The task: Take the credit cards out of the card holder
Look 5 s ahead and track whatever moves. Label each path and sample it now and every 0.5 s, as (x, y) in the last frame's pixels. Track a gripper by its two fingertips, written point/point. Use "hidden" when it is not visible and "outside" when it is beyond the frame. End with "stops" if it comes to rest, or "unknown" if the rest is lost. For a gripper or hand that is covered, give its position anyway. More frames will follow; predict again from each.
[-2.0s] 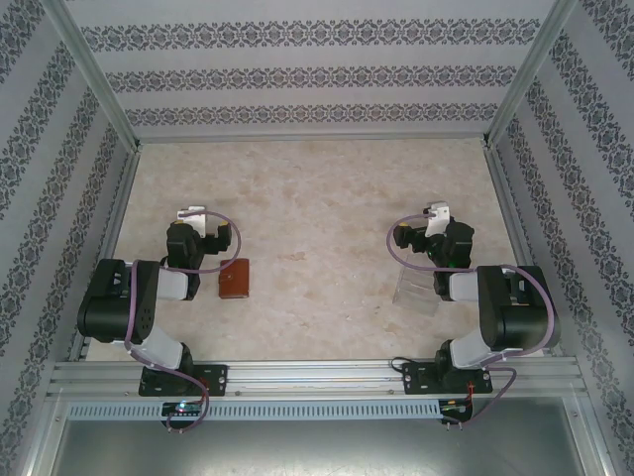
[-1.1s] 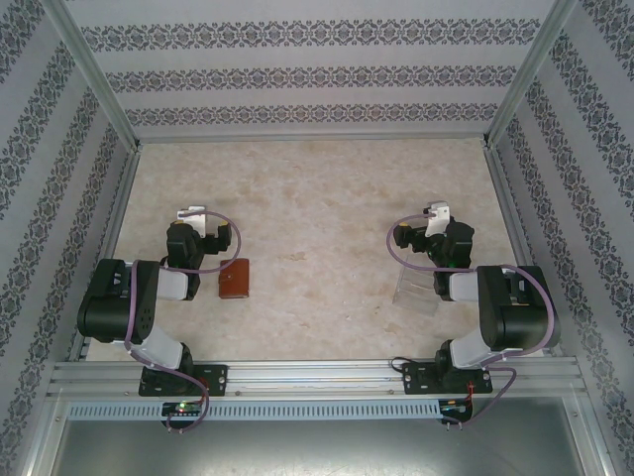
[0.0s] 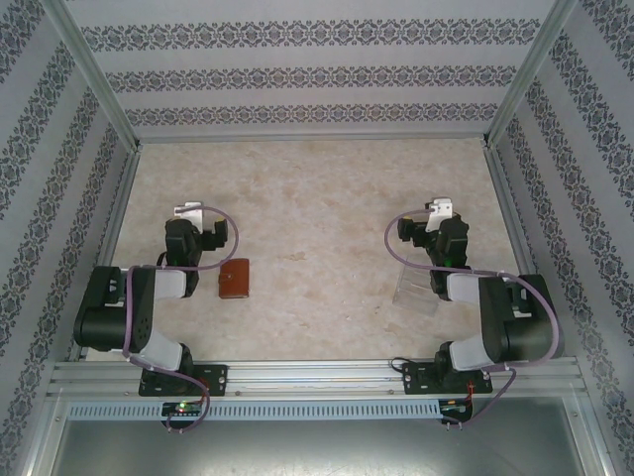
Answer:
clear plastic tray: (420, 284) (420, 284) (420, 284) (420, 284) (420, 284) (420, 284) (419, 282) (410, 276) (369, 243) (342, 227) (338, 225)
robot's left gripper: (184, 219)/(218, 220) (174, 204)/(209, 196) (178, 219)/(214, 210) (174, 233)/(211, 226) stops
robot's right gripper: (406, 214)/(440, 213) (416, 205)/(447, 209) (413, 241)/(432, 248) (407, 258)/(417, 262) (402, 261)/(410, 264) (403, 263)/(408, 264) (404, 262)/(405, 262) (395, 256)/(395, 256) (352, 225)/(352, 225) (325, 210)/(325, 210) (321, 206)/(321, 206)

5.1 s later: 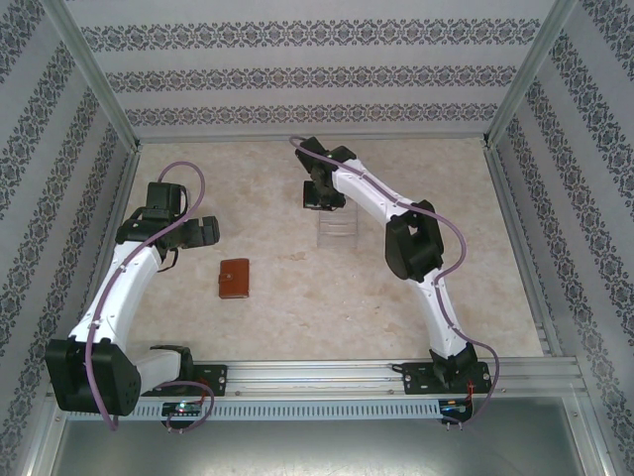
brown leather card holder: (234, 278) (234, 278) (234, 278) (234, 278) (236, 278) (266, 283) (297, 288) (304, 289) stops
robot's left gripper: (173, 235)/(211, 231) (176, 236)/(213, 233) (196, 243)/(233, 241) (217, 265)/(252, 263) (223, 284)/(252, 280) (246, 287)/(271, 286) (289, 290)/(315, 292) (291, 282)/(318, 283) (294, 281)/(311, 282) (293, 287)/(307, 289) (296, 287)/(303, 288)
robot's right gripper: (320, 207)/(321, 207) (318, 207)/(321, 207) (319, 201)/(323, 202) (329, 214)/(336, 215) (333, 226)/(340, 226) (339, 240)/(345, 241) (363, 263)/(368, 265) (348, 270)/(358, 274) (324, 272)/(333, 277) (314, 275)/(323, 280) (314, 275)/(319, 278)

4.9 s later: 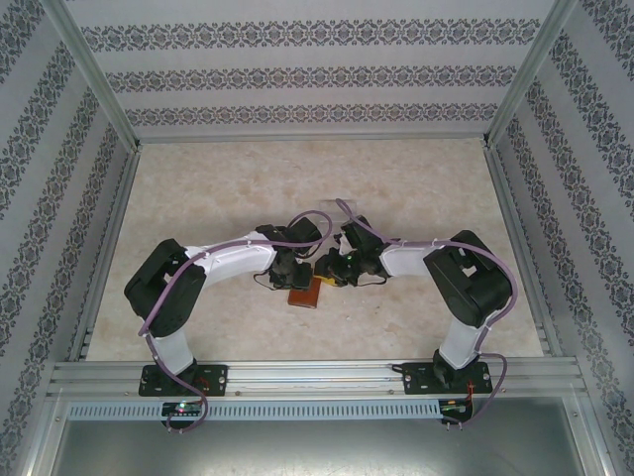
brown leather card holder: (305, 288) (302, 286) (301, 287) (303, 290) (312, 294) (313, 296) stops
robot's left gripper: (295, 287)/(303, 288) (295, 284)/(299, 285) (283, 279)/(290, 280) (279, 284)/(288, 284) (290, 291)/(292, 290) (287, 296)/(289, 296) (285, 299)/(286, 298) stops
robot's right gripper: (314, 275)/(319, 279) (314, 274)/(316, 275) (314, 275)/(315, 276) (315, 278)/(315, 278) (317, 278)/(327, 279) (313, 281)/(338, 280) (299, 291)/(332, 286) (301, 295)/(334, 289) (304, 293)/(336, 286) (312, 282)/(339, 277) (337, 280)/(344, 279)

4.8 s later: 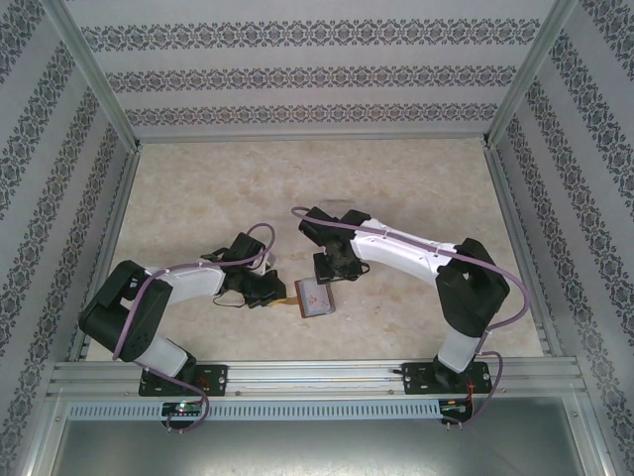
robot's left gripper: (284, 299)/(286, 298) (277, 296)/(279, 296) (270, 299)/(273, 299) (264, 289)/(273, 287) (276, 276)/(284, 273) (292, 287)/(297, 285) (294, 289)/(299, 288) (294, 291)/(297, 290) stops
robot's right gripper: (326, 279)/(341, 277) (341, 284)/(344, 284) (339, 290)/(353, 289) (341, 295)/(362, 291) (336, 283)/(355, 281) (335, 281)/(352, 280) (329, 275)/(344, 275) (312, 282)/(321, 283) (318, 289)/(325, 291) (310, 288)/(316, 290) (311, 289)/(317, 292)

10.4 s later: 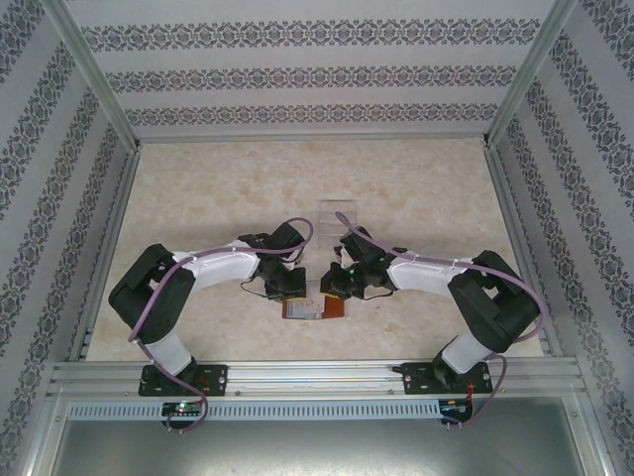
white patterned credit card: (313, 297) (322, 297) (325, 297) (324, 297) (330, 293) (343, 265) (343, 248) (340, 234) stops
robot's left gripper: (300, 297)/(302, 297) (297, 296)/(299, 296) (295, 299)/(297, 298) (295, 299)/(297, 298) (293, 289)/(296, 288) (278, 281)/(283, 280) (269, 284)/(274, 282) (267, 282)/(271, 281) stops
robot's right gripper: (322, 291)/(323, 292) (336, 295)/(337, 295) (328, 289)/(330, 289) (326, 290)/(330, 291) (333, 287)/(334, 287) (339, 257)/(339, 257) (339, 235)/(339, 235) (336, 226)/(336, 226) (338, 233)/(338, 233) (338, 231)/(338, 227) (340, 233)/(339, 226)

